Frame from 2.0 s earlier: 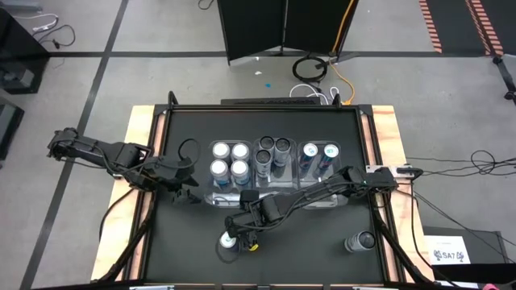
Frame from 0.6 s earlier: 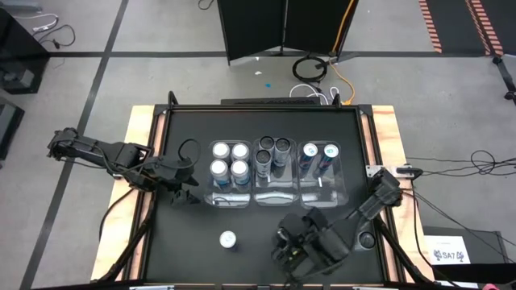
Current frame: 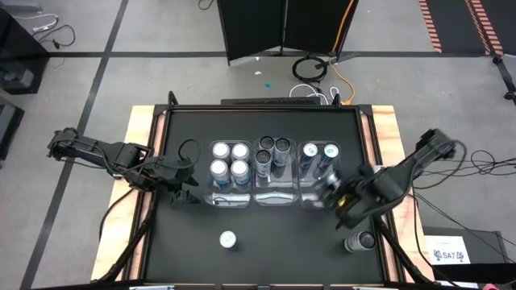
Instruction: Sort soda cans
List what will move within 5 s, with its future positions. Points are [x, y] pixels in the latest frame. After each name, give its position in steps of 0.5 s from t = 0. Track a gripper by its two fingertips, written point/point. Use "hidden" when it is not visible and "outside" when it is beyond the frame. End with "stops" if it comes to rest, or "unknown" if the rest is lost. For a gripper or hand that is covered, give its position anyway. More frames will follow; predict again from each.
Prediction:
slim blue can with silver top: [326, 187] [325, 180] [324, 173] stops
robot's right gripper: [326, 184]/[336, 176] [332, 170]/[343, 163] [326, 174]/[336, 167] [324, 171]/[334, 164] [323, 172]/[335, 164] [325, 170]/[338, 164] [321, 171]/[334, 165] [323, 170]/[340, 161] [284, 166]/[295, 154] [244, 214]/[252, 194] [230, 233]/[239, 211]

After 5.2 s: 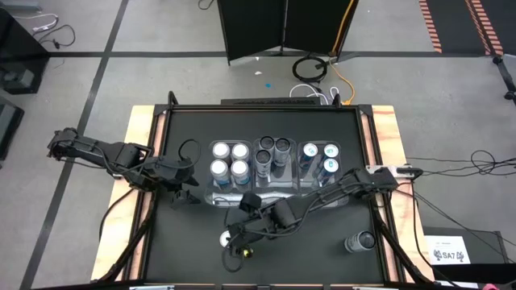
slim blue can with silver top: [229, 241] [229, 241] [229, 241] hidden [281, 182] [288, 178] [300, 172] [307, 168] stops
robot's right gripper: [226, 237]/[233, 214] [222, 247]/[227, 225] [224, 249]/[227, 227] [227, 241]/[229, 228] [266, 190]/[277, 180] [305, 167]/[317, 162] [309, 164]/[322, 160] [305, 169]/[317, 164] [305, 168]/[316, 163] [304, 167]/[315, 162] [300, 167]/[312, 161]

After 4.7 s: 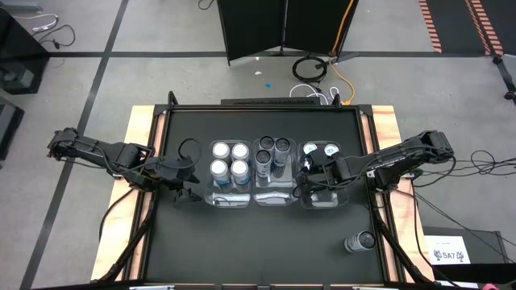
tall white can with black top: [360, 242] [360, 242] [360, 242] [360, 242] [360, 242] [360, 242] [347, 235] [334, 229] [321, 223] [291, 172] [275, 160]
robot's right gripper: [303, 167]/[315, 161] [299, 167]/[313, 160] [303, 162]/[318, 153] [313, 185]/[327, 176] [343, 210]/[361, 202] [353, 237]/[371, 231] [358, 252]/[376, 246] [360, 251]/[373, 247] [327, 234]/[336, 229] [296, 182]/[305, 177] [286, 173]/[296, 164]

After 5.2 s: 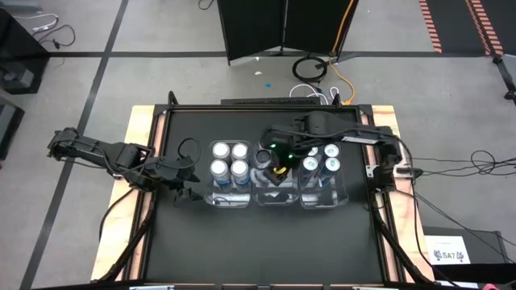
tall white can with black top: [270, 160] [273, 169] [281, 168] [281, 167] [281, 167] [281, 167] hidden hidden hidden hidden hidden
robot's left gripper: [200, 182]/[202, 199] [200, 182]/[202, 199] [200, 182]/[202, 199] [200, 182]/[202, 199] [200, 182]/[202, 199] [200, 182]/[202, 199] [202, 172]/[204, 191] [198, 166]/[194, 187] [196, 168]/[189, 188] [204, 167]/[199, 186] [203, 156]/[202, 175]
robot's right gripper: [276, 177]/[284, 168] [278, 180]/[286, 170] [290, 173]/[299, 165] [282, 169]/[293, 160] [281, 169]/[291, 160] [279, 170]/[292, 158] [271, 164]/[285, 149] [277, 176]/[288, 156] [277, 181]/[289, 161] [277, 188]/[290, 170] [274, 190]/[284, 169]

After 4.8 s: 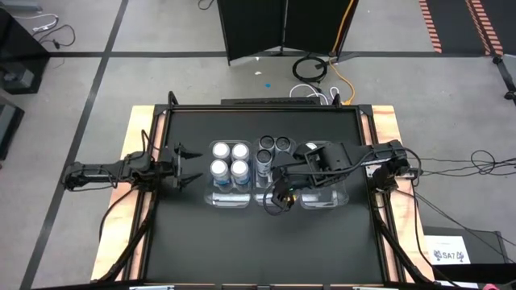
robot's right gripper: [275, 190]/[286, 170] [278, 187]/[287, 167] [277, 196]/[285, 177] [294, 191]/[296, 172] [314, 189]/[311, 171] [325, 184]/[322, 166] [324, 178]/[323, 160] stops

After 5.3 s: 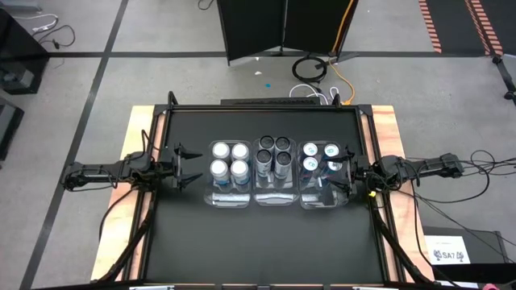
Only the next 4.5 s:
robot's left gripper: [203, 156]/[203, 175] [203, 155]/[203, 174] [194, 139]/[202, 155] [191, 135]/[200, 150] stops

